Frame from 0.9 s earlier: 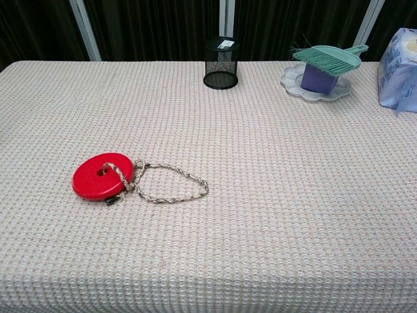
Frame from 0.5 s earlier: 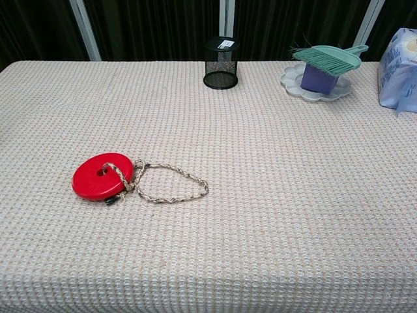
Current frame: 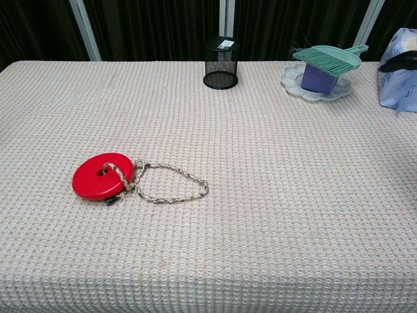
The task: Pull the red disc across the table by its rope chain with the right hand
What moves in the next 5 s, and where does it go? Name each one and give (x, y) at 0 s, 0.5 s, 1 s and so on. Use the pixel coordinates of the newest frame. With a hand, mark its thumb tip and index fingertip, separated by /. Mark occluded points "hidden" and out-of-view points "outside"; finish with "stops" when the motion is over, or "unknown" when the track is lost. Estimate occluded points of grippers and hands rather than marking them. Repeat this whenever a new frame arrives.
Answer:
red disc: (102, 176) (102, 176) (102, 176) (102, 176) (102, 176) (102, 176) (102, 176) (116, 173) (170, 170) (311, 147) (349, 146)
braided rope loop: (154, 183) (154, 183) (154, 183) (154, 183) (157, 183) (159, 180) (160, 175) (184, 165) (264, 137) (381, 137) (401, 150)
right robot hand: (416, 137)/(379, 69) (297, 180)/(231, 114) (236, 198)/(173, 151) (228, 210)/(166, 168) (228, 209)/(169, 171) (227, 203)/(178, 174) (218, 182)/(205, 176) (249, 150)/(246, 150) (341, 116)/(338, 115) outside outside

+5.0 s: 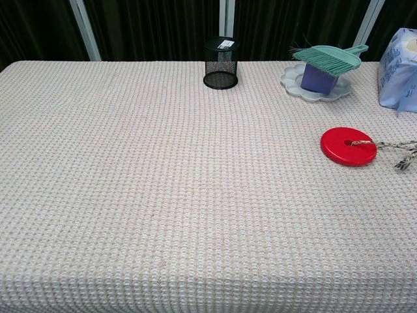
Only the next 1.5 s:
braided rope loop: (401, 150) (394, 146) (388, 149) (386, 158)
right robot hand: outside outside (373, 118)/(354, 90) (386, 143)/(348, 78)

